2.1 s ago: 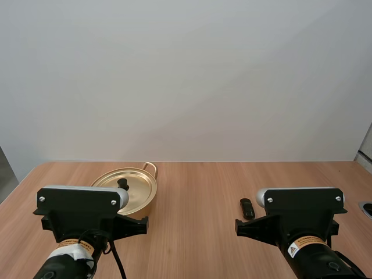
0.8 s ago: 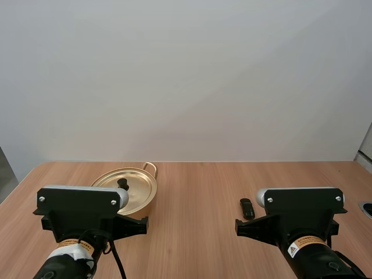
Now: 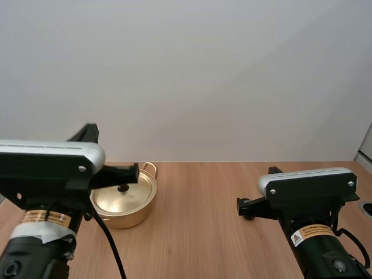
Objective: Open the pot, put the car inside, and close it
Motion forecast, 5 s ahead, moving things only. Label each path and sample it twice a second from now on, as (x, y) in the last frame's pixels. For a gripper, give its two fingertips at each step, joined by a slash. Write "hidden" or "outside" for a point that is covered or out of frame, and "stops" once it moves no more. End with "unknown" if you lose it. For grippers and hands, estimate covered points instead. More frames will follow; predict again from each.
gold pot lid with black knob: (122, 191) (122, 191) (122, 191) (122, 191) (122, 191) (122, 191) (122, 191) (121, 179) hidden hidden hidden
robot's left gripper: (92, 132)/(92, 132) (66, 89)/(66, 89) (92, 80)/(92, 80) (101, 127)/(107, 129) (106, 164)/(131, 173) (111, 174)/(134, 183) (114, 178)/(134, 186) (117, 180)/(126, 183) (114, 70)/(126, 73) outside outside
robot's right gripper: (274, 174)/(274, 174) (309, 81)/(309, 81) (304, 95)/(304, 95) (285, 156)/(285, 156) (282, 172)/(282, 172) (282, 172)/(282, 172) (282, 172)/(282, 172) (282, 172)/(282, 172) (280, 171)/(280, 171) (262, 187)/(262, 187) (250, 184)/(256, 181)

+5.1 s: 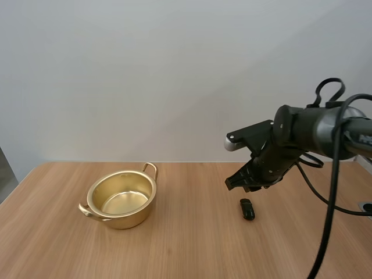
black toy car: (247, 209) (247, 209) (249, 209) (249, 191) (215, 137) (167, 141) (119, 162) (124, 188) (126, 195) (127, 197) (128, 199)
robot's right gripper: (245, 190)/(259, 185) (241, 206)/(259, 200) (242, 215)/(257, 209) (245, 202)/(256, 197) (210, 145)/(222, 139) (157, 147)/(168, 138) (120, 175)/(129, 163) (124, 200)/(131, 189) (127, 210)/(133, 200) (123, 206)/(132, 190) (135, 156)/(137, 152)

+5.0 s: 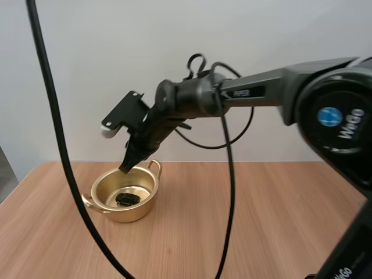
gold pot lid with black knob: hidden hidden hidden (112, 114) (118, 152) (122, 175) (125, 186) stops
robot's left gripper: outside outside (80, 22)/(99, 28) (111, 133)/(123, 137) (113, 148)/(123, 151) (118, 167)/(127, 170) (120, 174)/(130, 177) (115, 168)/(138, 175) (102, 113)/(133, 116) (92, 165)/(127, 168) (94, 171)/(106, 171)
robot's right gripper: (135, 156)/(137, 152) (205, 78)/(205, 78) (291, 31)/(291, 31) (295, 25)/(295, 25) (292, 29)/(292, 29) (292, 28)/(292, 28) (292, 29)/(292, 29) (288, 34)/(288, 34) (279, 67)/(279, 67) (265, 101)/(265, 101) (263, 102)/(263, 102)

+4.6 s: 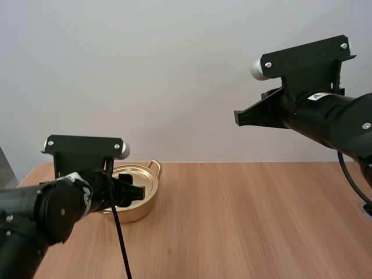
robot's left gripper: (91, 182)/(127, 184) (95, 166)/(101, 166) (98, 166)/(98, 166) (105, 186)/(105, 186) (111, 189)/(111, 189) (111, 189)/(111, 189) (111, 189)/(111, 189) (111, 189)/(111, 189) (112, 190)/(112, 190) (115, 200)/(115, 200) (114, 199)/(114, 199)
robot's right gripper: (266, 99)/(266, 99) (263, 102)/(263, 102) (261, 105)/(261, 105) (261, 106)/(261, 106) (263, 138)/(263, 138) (266, 169)/(266, 169) (251, 194)/(251, 194) (255, 207)/(255, 207) (261, 208)/(261, 208) stops

